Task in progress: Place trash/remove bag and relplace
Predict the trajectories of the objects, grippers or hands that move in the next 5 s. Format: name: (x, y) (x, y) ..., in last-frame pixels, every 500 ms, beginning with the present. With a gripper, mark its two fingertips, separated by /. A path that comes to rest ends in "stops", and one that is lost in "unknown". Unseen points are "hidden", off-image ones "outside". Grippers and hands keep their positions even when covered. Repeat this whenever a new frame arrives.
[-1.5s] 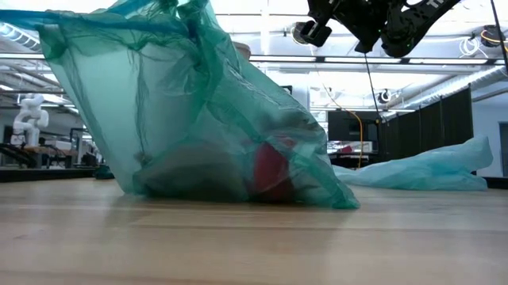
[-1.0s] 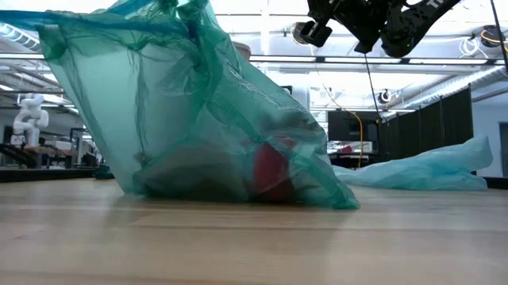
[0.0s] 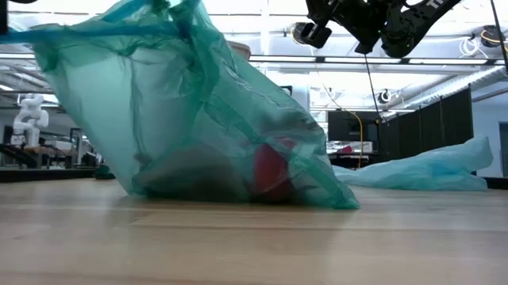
green trash bag with trash: (193, 115) (201, 108) (209, 102) (213, 97) (210, 99) (210, 99) (213, 99) (216, 98) (228, 97) (229, 98) (232, 102)
robot's right gripper: outside outside outside outside/(298, 14) (309, 31)/(303, 49) (306, 9)/(298, 30) (291, 11)/(284, 32) (288, 8)/(282, 30) outside/(281, 7) outside outside

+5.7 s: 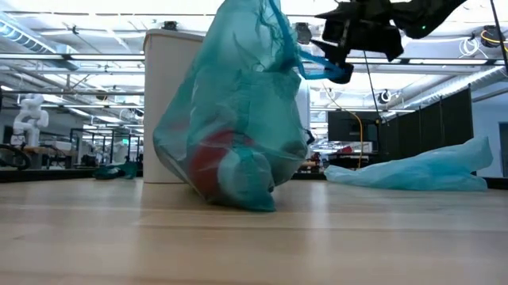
green trash bag with trash: (237, 109) (237, 109) (237, 108) (239, 107) (243, 106) (246, 105) (249, 104) (250, 103) (253, 102) (262, 98) (271, 94)
robot's right gripper: (315, 18)/(311, 39) (311, 45)/(308, 67) (308, 27)/(303, 51) outside outside outside outside outside outside outside outside

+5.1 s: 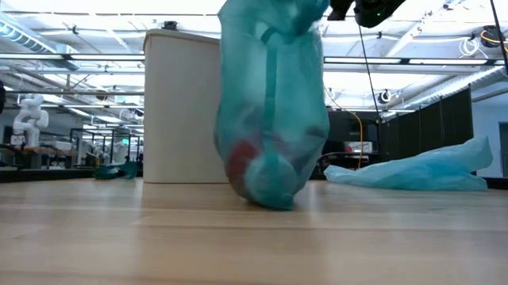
green trash bag with trash: (272, 93) (291, 87) (294, 81) (297, 75) (304, 67) (311, 59) (307, 58) (299, 59) (291, 60) (327, 63) (369, 65)
robot's left gripper: outside outside outside outside outside outside outside outside outside (311, 24)/(311, 24) (314, 56)/(314, 56)

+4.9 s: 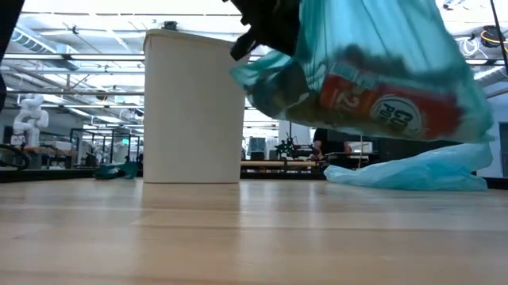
green trash bag with trash: (365, 65) (383, 63) (288, 79) (253, 87) (270, 86) (274, 89) (278, 91) (285, 93) (289, 93) (307, 94) (321, 99)
robot's left gripper: (312, 47)/(312, 46) (315, 58)/(315, 58) outside outside outside outside outside outside outside (285, 2)/outside (306, 2)/(306, 2)

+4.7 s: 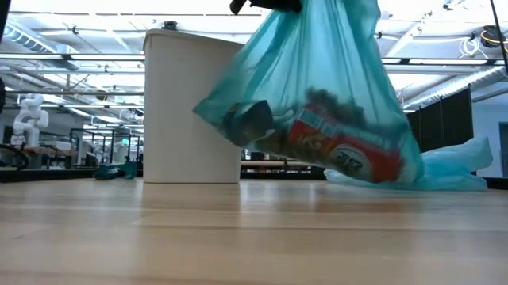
green trash bag with trash: (319, 95) (323, 101) (328, 95) (295, 85) (273, 82) (311, 97) (279, 99) (267, 104) (272, 105) stops
robot's left gripper: (298, 1)/outside (315, 15)/(316, 15) (328, 28)/(328, 28) outside outside (260, 12)/outside outside outside outside outside outside

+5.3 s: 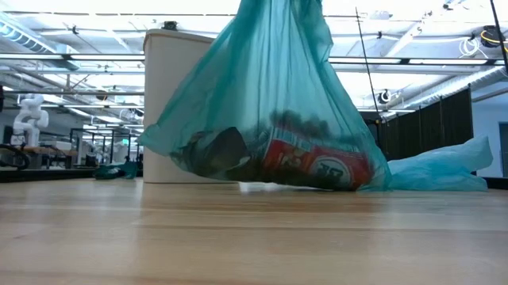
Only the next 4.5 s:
green trash bag with trash: (271, 106) (276, 103) (276, 102) (269, 104) (254, 98) (234, 90) (219, 85) (188, 65) (177, 54) (174, 47)

